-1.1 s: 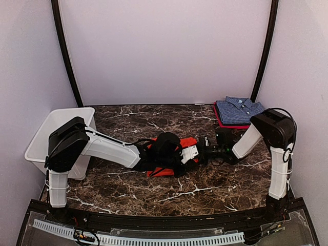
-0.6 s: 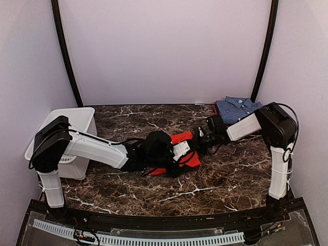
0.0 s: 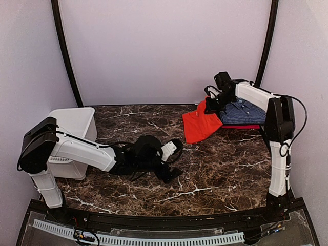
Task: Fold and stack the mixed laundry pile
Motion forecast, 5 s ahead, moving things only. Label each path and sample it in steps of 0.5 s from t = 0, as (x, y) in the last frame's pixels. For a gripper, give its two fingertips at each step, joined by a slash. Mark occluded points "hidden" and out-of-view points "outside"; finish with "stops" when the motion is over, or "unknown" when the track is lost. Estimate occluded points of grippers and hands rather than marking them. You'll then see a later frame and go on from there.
red folded t-shirt: (201, 123) (213, 117) (219, 109) (224, 102) (228, 100) (232, 99) (235, 103) (236, 106) stops
robot's left gripper: (169, 157)/(182, 173) (168, 159)/(180, 175) (167, 160)/(179, 176) (167, 160)/(178, 177) (166, 160)/(178, 177) (165, 161)/(176, 177) (163, 161)/(175, 177) (160, 160)/(172, 176) stops
robot's right gripper: (205, 113)/(205, 113) (216, 106)/(217, 106) (223, 92)/(223, 92) (227, 91)/(228, 91) (231, 85)/(231, 85) (237, 91)/(237, 91) (241, 93)/(241, 93) (250, 103)/(256, 102) (254, 98)/(261, 98) (240, 98)/(242, 98) (236, 101)/(239, 102)

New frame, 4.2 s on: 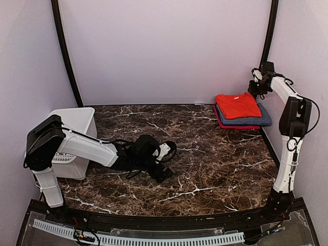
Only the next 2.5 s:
robot's left gripper: (159, 160)/(172, 174) (159, 160)/(172, 173) (158, 160)/(172, 174) (154, 157)/(169, 169) (140, 121)/(157, 125) (128, 125)/(144, 123)
robot's right gripper: (248, 91)/(251, 91) (237, 102)/(240, 102) (236, 98)/(240, 99) (234, 100)/(240, 103) (235, 79)/(246, 84) (209, 103)/(221, 105)

